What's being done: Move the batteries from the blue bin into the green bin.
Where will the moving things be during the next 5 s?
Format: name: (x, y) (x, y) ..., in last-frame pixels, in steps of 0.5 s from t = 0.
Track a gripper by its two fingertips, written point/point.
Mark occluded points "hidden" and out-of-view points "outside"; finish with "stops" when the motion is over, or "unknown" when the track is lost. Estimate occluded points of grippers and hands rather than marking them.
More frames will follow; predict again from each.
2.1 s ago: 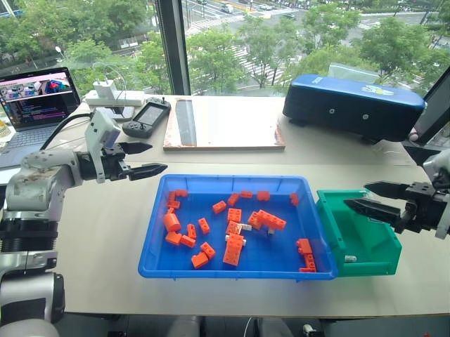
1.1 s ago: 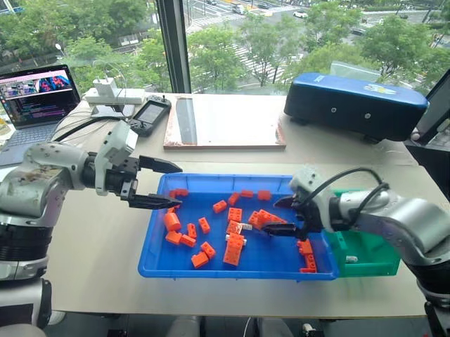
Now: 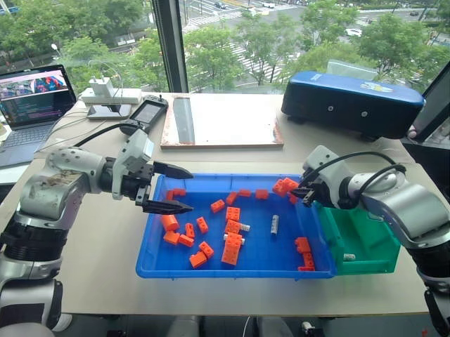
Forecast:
white battery: (274, 225) (274, 225) (274, 225) (275, 224) (280, 218) (301, 190) (368, 207) (339, 232) (346, 236) hidden hidden
long orange brick: (295, 187) (289, 198) (288, 199) (288, 199) hidden (292, 201) (285, 199) (283, 199) hidden hidden (288, 199)
square orange brick: (281, 187) (274, 195) (274, 196) (274, 196) (274, 196) (277, 197) (270, 195) (267, 194) hidden hidden (274, 194)
left black gripper: (193, 176)/(194, 209) (198, 174)/(197, 206) (199, 174)/(199, 207) (198, 174)/(198, 207) (199, 176)/(199, 209) (205, 176)/(202, 209) (224, 164)/(221, 197) (212, 166)/(212, 199) (195, 179)/(195, 211) stops
right black gripper: (296, 186)/(290, 192) (294, 176)/(278, 196) (273, 213)/(264, 242) (275, 210)/(269, 238) (278, 207)/(270, 232) (295, 180)/(289, 202) (364, 198)/(355, 219) (337, 162)/(328, 194) (247, 208)/(245, 242) (236, 219)/(235, 244) (232, 229)/(230, 244)

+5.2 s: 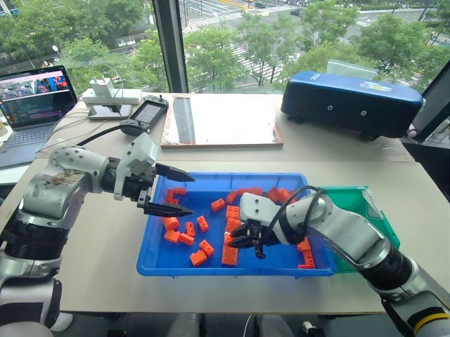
small orange brick: (233, 239) (242, 225) (261, 204) (282, 188) (282, 188) hidden hidden hidden (269, 189) (249, 196) (246, 203)
wide orange eight-stud brick: (231, 250) (231, 250) (230, 249) (229, 249) (228, 249) (226, 249) (225, 249) (241, 226) (263, 202) (264, 213) (266, 213)
left black gripper: (195, 180)/(193, 213) (196, 180)/(194, 213) (197, 180)/(195, 213) (198, 180)/(196, 213) (199, 182)/(197, 214) (194, 184)/(194, 216) (191, 185)/(192, 218) (197, 182)/(198, 215) (204, 176)/(206, 208) stops
right black gripper: (230, 234)/(228, 244) (240, 220)/(237, 230) (261, 200)/(256, 209) (262, 197)/(261, 216) (233, 218)/(242, 253) (225, 229)/(237, 252) (219, 237)/(233, 251) (238, 215)/(249, 229) (260, 183)/(263, 205) (249, 195)/(242, 223) (246, 217)/(232, 241)

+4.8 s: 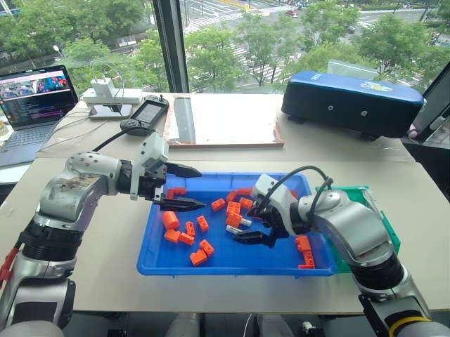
white battery: (234, 231) (235, 231) (279, 206) (327, 187) (341, 211) (334, 211) hidden (337, 213) stops
white battery: (242, 220) (243, 220) (243, 220) (243, 220) (243, 220) (243, 220) (243, 220) hidden hidden hidden (235, 227)
square orange brick: (233, 220) (233, 220) (233, 221) (233, 223) (233, 223) (233, 223) (232, 222) (231, 222) (230, 222) (222, 221) (210, 220)
left black gripper: (202, 175)/(206, 205) (201, 176)/(205, 206) (206, 173)/(209, 204) (213, 168)/(214, 200) (216, 160)/(216, 192) (203, 162)/(207, 193) (202, 167)/(206, 196) (202, 167)/(205, 198) stops
right black gripper: (246, 213)/(233, 237) (243, 224)/(233, 243) (285, 203)/(279, 213) (335, 185)/(329, 192) (345, 198)/(337, 208) (294, 178)/(279, 202) (241, 213)/(234, 235) (236, 219)/(229, 236) (235, 220)/(229, 238) (233, 221)/(231, 237) (232, 221)/(233, 232)

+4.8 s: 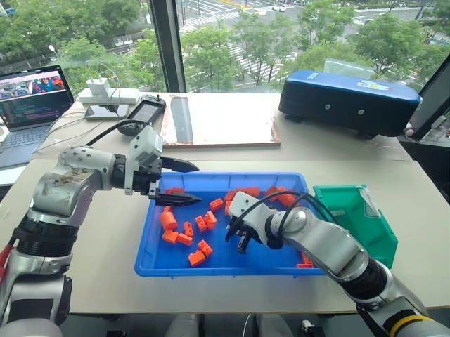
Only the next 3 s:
white battery: hidden hidden hidden hidden (346, 238) (348, 242) (356, 251)
white battery: (235, 227) (236, 225) (237, 223) (237, 223) (316, 186) (352, 214) (364, 251)
left black gripper: (199, 169)/(202, 199) (199, 169)/(203, 199) (199, 169)/(204, 199) (200, 169)/(205, 199) (210, 172)/(210, 204) (215, 171)/(214, 204) (215, 170)/(215, 201)
right black gripper: (231, 222)/(233, 232) (234, 220)/(233, 232) (238, 217)/(234, 232) (239, 219)/(236, 229) (320, 183)/(314, 191) (361, 188)/(347, 198) (370, 195)/(347, 211)

